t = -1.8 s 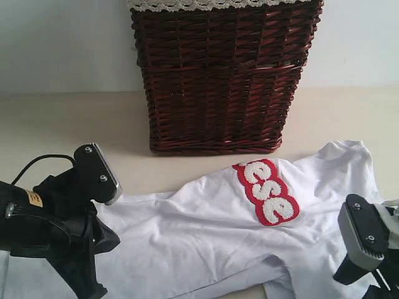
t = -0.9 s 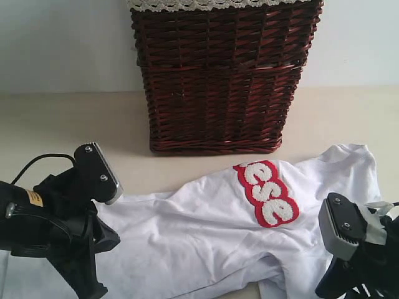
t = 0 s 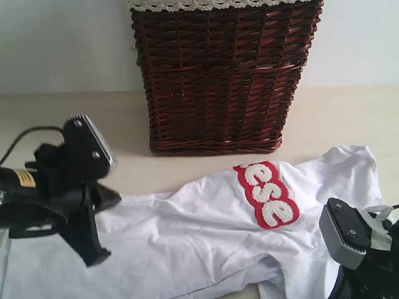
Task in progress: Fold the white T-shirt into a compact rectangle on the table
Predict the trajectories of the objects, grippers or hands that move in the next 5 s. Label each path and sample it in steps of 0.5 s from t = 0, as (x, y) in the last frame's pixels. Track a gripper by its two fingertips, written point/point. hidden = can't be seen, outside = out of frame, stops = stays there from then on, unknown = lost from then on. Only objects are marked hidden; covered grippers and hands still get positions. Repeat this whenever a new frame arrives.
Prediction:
robot's left gripper: (118, 200)/(118, 200) outside outside outside outside stops
robot's right gripper: outside (342, 285)/(342, 285) outside (393, 294)/(393, 294) (388, 262)/(388, 261) (368, 209)/(368, 209) (349, 201)/(350, 201) (336, 167)/(336, 166) (321, 180)/(326, 163) (311, 152)/(326, 126) outside

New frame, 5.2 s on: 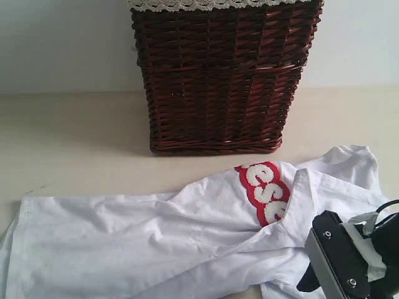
robot's right gripper: outside/(298, 292) outside outside outside outside/(299, 298) (314, 222)/(318, 208) (297, 266)/(304, 230) (307, 249)/(308, 245) (308, 215)/(308, 215) (328, 176)/(329, 176) (298, 223)/(307, 195)

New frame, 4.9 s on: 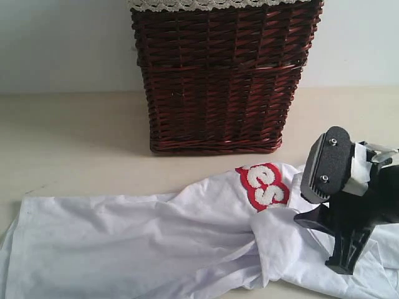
white T-shirt with red lettering: (205, 234) (205, 234) (201, 229) (203, 226) (203, 226) (203, 226) (203, 226) (203, 226) (201, 231) (199, 236) (198, 240)
robot's right gripper: (295, 224)/(302, 199) (304, 229)/(305, 225) (323, 192)/(324, 190) (335, 195)/(340, 187) (348, 182)/(373, 159) (313, 212)/(332, 188) (329, 205)/(337, 195) (320, 174)/(325, 167) (311, 213)/(311, 213) (309, 241)/(309, 241) (308, 245)/(321, 222)

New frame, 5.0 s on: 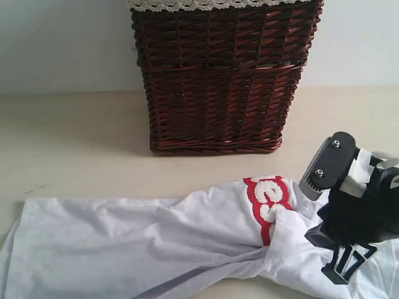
robot's right gripper: (307, 242)/(320, 219) (355, 205)/(378, 192) (380, 232)/outside (354, 214)/outside (359, 228)/outside (355, 230)/outside (362, 245)/(398, 247) (372, 244)/(384, 245) (376, 244)/(381, 245) stops

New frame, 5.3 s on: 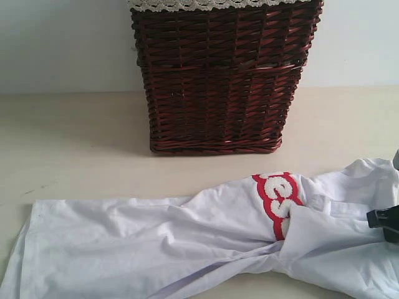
white T-shirt with red lettering: (204, 238) (208, 237) (212, 237) (214, 238) (213, 238) (206, 236) (207, 236) (205, 236) (203, 237) (196, 240) (197, 235)
robot's right gripper: (384, 237)/(389, 237) (387, 230)/(392, 230) (387, 231)/(392, 230) outside (383, 232)/(388, 232) (367, 198)/(372, 198) (384, 209)/(390, 208) (383, 208)/outside (370, 230)/outside (358, 243)/(364, 244) (349, 206)/(354, 206)

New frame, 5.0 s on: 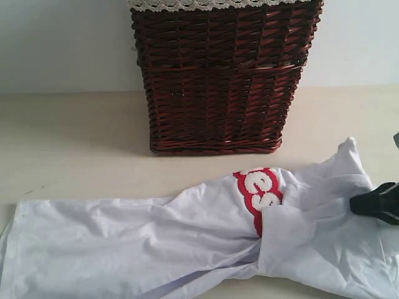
white T-shirt with red lettering: (197, 235) (219, 233) (227, 235) (230, 234) (233, 230) (238, 225) (246, 227) (254, 221) (257, 204) (256, 199) (256, 208)
robot's right gripper: (349, 206)/(354, 206) (388, 214)/(394, 214) outside outside outside (395, 168)/outside outside outside (362, 111)/(366, 111) (366, 110)/(372, 110) outside

